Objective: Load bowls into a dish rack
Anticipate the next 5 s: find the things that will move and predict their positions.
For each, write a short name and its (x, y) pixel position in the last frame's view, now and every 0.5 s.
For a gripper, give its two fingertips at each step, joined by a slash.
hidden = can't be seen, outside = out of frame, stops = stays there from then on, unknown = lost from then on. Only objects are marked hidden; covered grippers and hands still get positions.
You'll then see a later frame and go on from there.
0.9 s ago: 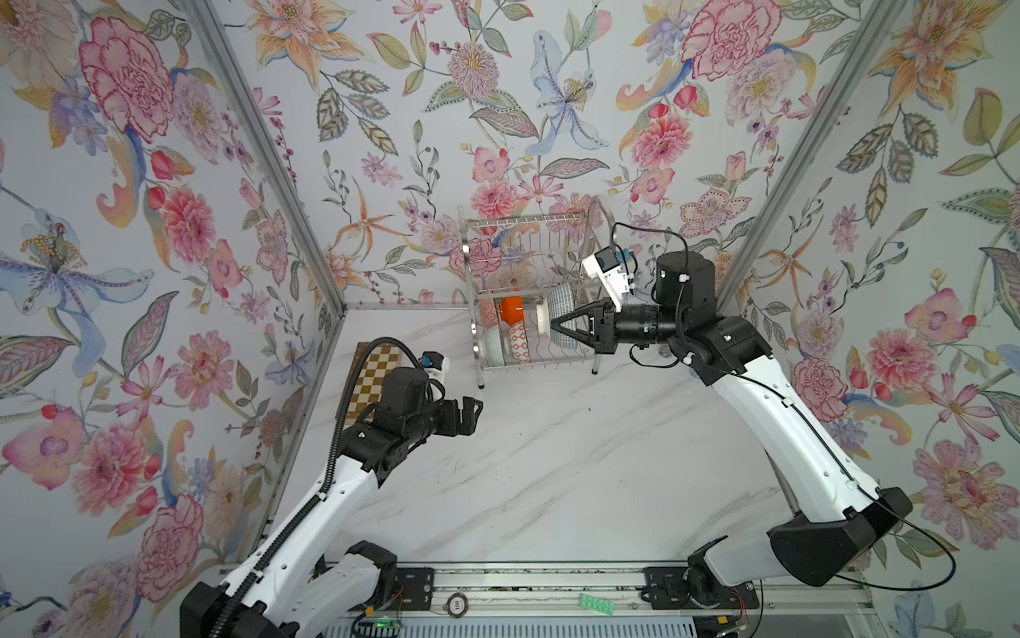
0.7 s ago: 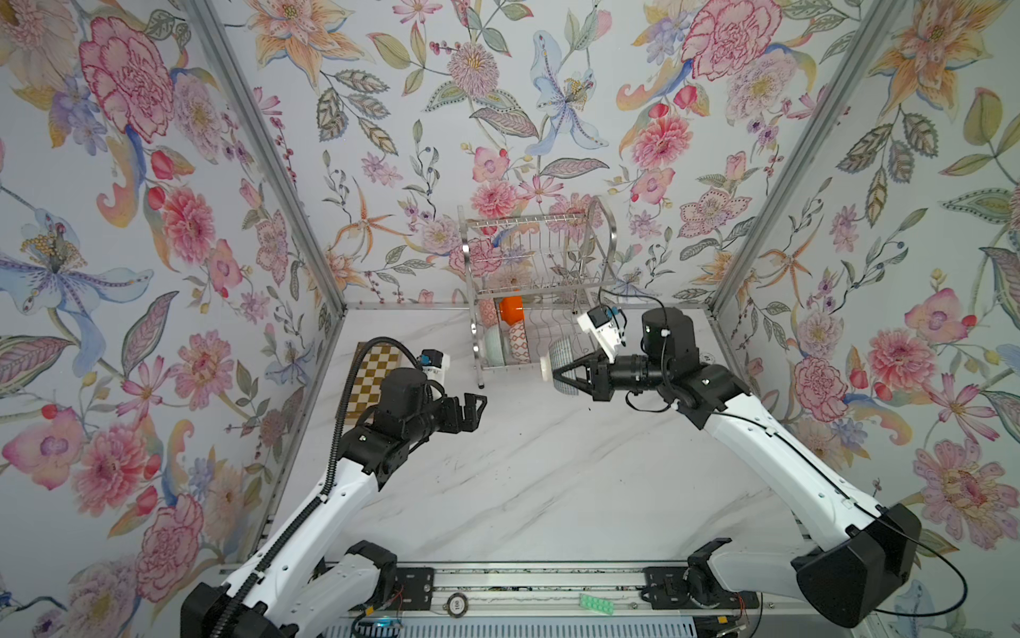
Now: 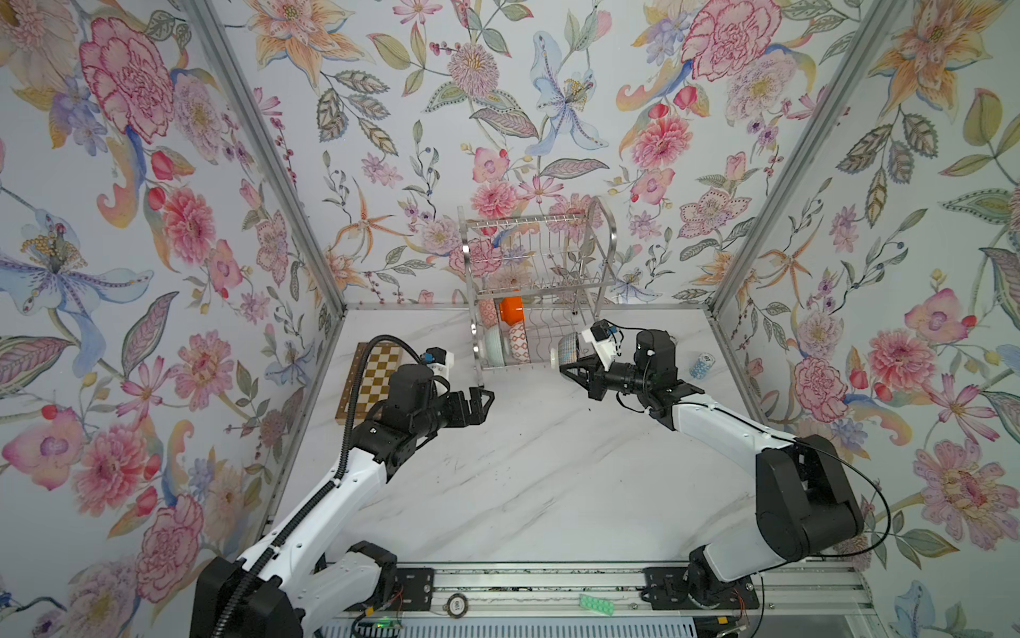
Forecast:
pale grey ribbed bowl: (566, 357) (558, 345) (550, 333) (545, 330) (545, 327) (545, 332) stops
robot's left gripper: (457, 397)/(493, 395) (459, 399)/(494, 397) (457, 398)/(493, 396) (456, 398)/(492, 395) (456, 399)/(492, 395) (457, 399)/(493, 395) (457, 401)/(493, 396) (457, 401)/(493, 397) (457, 401)/(493, 397) (440, 395)/(479, 394) (424, 389)/(466, 389)
robot's right gripper: (561, 368)/(561, 367) (551, 360)/(552, 359) (543, 346)/(544, 345) (538, 344)/(539, 343) (540, 341)/(541, 340) (538, 345)/(539, 344) (539, 343)/(540, 342) (539, 344)/(541, 340) (540, 350)/(547, 342) (544, 353)/(558, 339) (546, 349)/(564, 338)

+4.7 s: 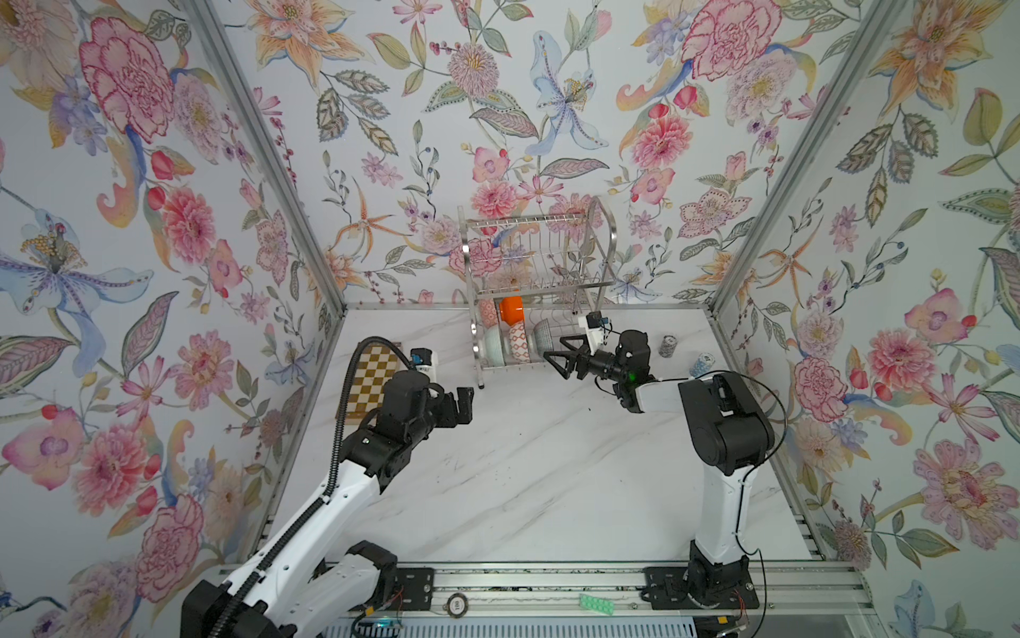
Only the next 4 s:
robot's left gripper: (431, 391)/(472, 391) (419, 392)/(462, 391) (404, 389)/(449, 388) (381, 392)/(427, 388) (351, 410)/(395, 400) (359, 395)/(401, 388) stops
robot's right gripper: (544, 354)/(560, 340) (545, 357)/(565, 346) (558, 354)/(590, 344) (631, 362)/(677, 360) (675, 408)/(719, 421) (685, 391)/(726, 405) (674, 392)/(713, 403) stops

